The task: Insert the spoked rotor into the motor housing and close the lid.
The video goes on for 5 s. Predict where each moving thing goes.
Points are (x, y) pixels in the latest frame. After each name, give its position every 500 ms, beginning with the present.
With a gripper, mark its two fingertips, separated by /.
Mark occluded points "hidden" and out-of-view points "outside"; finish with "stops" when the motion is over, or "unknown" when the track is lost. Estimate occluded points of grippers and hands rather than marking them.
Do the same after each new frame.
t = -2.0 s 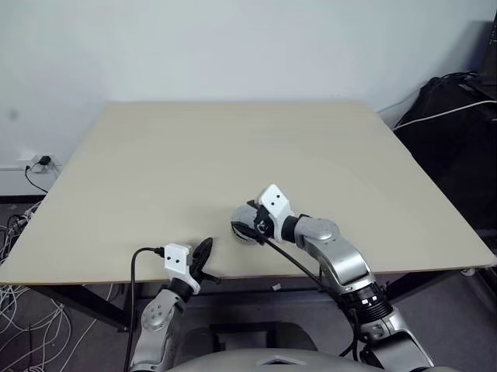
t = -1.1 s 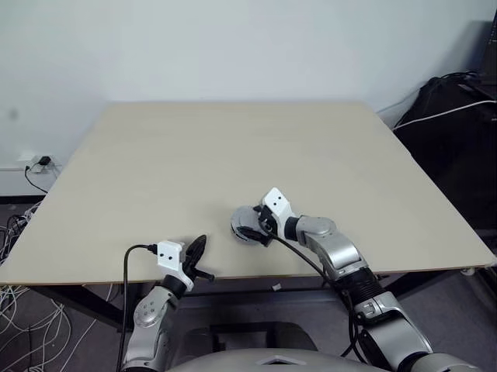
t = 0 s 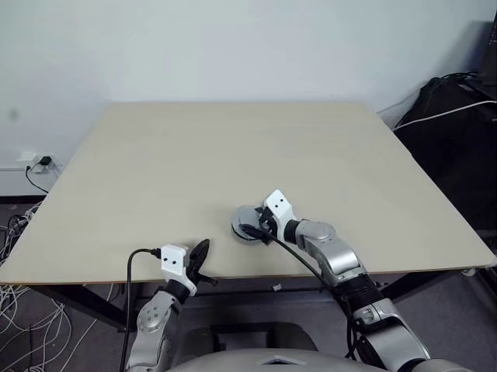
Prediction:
left gripper: (208, 239)/(209, 242) (208, 239)/(209, 242) (208, 237)/(209, 240) (214, 238)/(216, 241) (217, 238)/(218, 241) (217, 239)/(218, 242) (217, 239)/(218, 242) (216, 239)/(217, 241) (220, 230)/(221, 232) (225, 221)/(225, 224) (230, 216)/(230, 220)

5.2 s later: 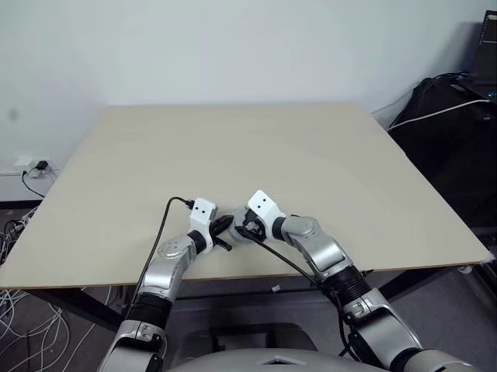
right gripper: (235, 227)/(250, 210) (235, 227)/(250, 211) (232, 230)/(249, 211) (233, 226)/(250, 209) (235, 238)/(256, 217) (262, 226)/(281, 213) (260, 231)/(280, 230) (252, 222)/(262, 232) (249, 224)/(259, 233) (243, 229)/(254, 236) (244, 226)/(253, 235)

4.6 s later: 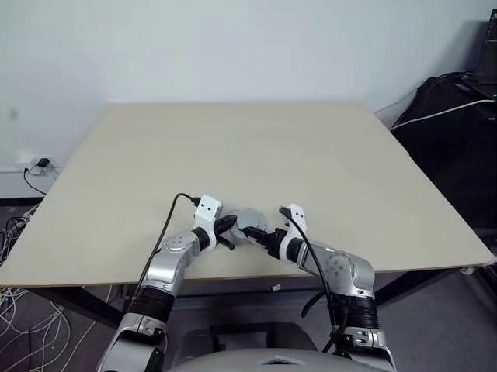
round gray lid: (248, 222) (250, 221) (247, 219) (247, 219) (247, 219) (246, 218) (244, 217) (243, 213) (230, 218) (216, 223) (215, 223)
gray motor housing: (249, 226) (251, 226) (248, 225) (248, 224) (248, 224) (247, 224) (245, 222) (244, 219) (231, 224) (217, 229) (216, 228)
left gripper: (237, 216)/(235, 220) (237, 217)/(235, 220) (233, 217)/(232, 221) (233, 217)/(232, 221) (234, 216)/(232, 221) (231, 216)/(231, 220) (222, 217)/(222, 222) (207, 237)/(208, 242) (203, 235)/(204, 239) (198, 232)/(200, 236) (196, 231)/(200, 238)
right gripper: (242, 229)/(252, 236) (245, 225)/(253, 234) (245, 219)/(252, 229) (247, 221)/(254, 229) (250, 222)/(256, 229) (251, 223)/(256, 228) (252, 220)/(256, 227) (252, 216)/(255, 223) (239, 220)/(243, 227) (227, 224)/(231, 232) (226, 223)/(231, 231)

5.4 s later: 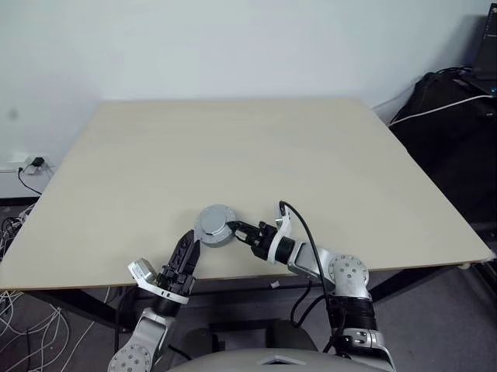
round gray lid: (215, 222) (210, 225) (206, 225) (205, 224) (206, 225) (193, 221) (170, 212) (147, 203) (139, 203) (138, 194) (134, 191)
gray motor housing: (216, 228) (210, 230) (207, 230) (206, 229) (207, 230) (194, 225) (171, 216) (148, 207) (140, 207) (139, 199) (134, 196)
left gripper: (193, 229)/(200, 239) (199, 229)/(206, 243) (202, 230)/(206, 241) (201, 230)/(205, 240) (202, 231)/(206, 241) (189, 225)/(192, 235) (167, 216)/(169, 226) (144, 207)/(147, 217) (137, 205)/(139, 215) (137, 194)/(139, 205) (133, 190)/(134, 202)
right gripper: (226, 222)/(231, 231) (221, 225)/(226, 233) (218, 226)/(223, 233) (217, 225)/(223, 233) (213, 222)/(223, 236) (217, 222)/(232, 232) (225, 222)/(244, 222) (234, 222)/(256, 212) (229, 231)/(251, 212) (228, 234)/(249, 215) (227, 235)/(248, 215)

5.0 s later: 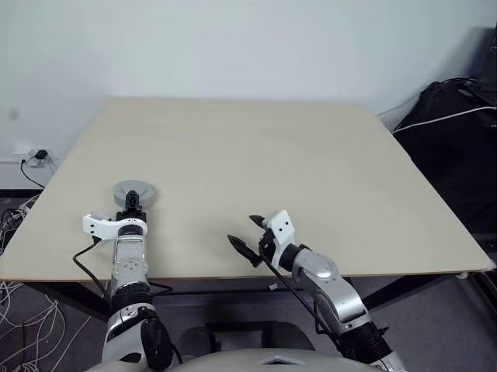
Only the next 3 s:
round gray lid: (134, 191) (135, 196) (134, 202) stops
gray motor housing: (134, 196) (136, 201) (134, 207) stops
left gripper: (133, 190)/(134, 202) (137, 187)/(134, 205) (137, 204)/(130, 219) (144, 221)/(164, 213) (158, 219)/(190, 217) (161, 226)/(195, 227) (160, 229)/(193, 230)
right gripper: (227, 235)/(248, 215) (227, 235)/(248, 216) (227, 236)/(248, 219) (231, 233)/(253, 216) (249, 225)/(275, 210) (269, 225)/(297, 216) (274, 227)/(304, 220)

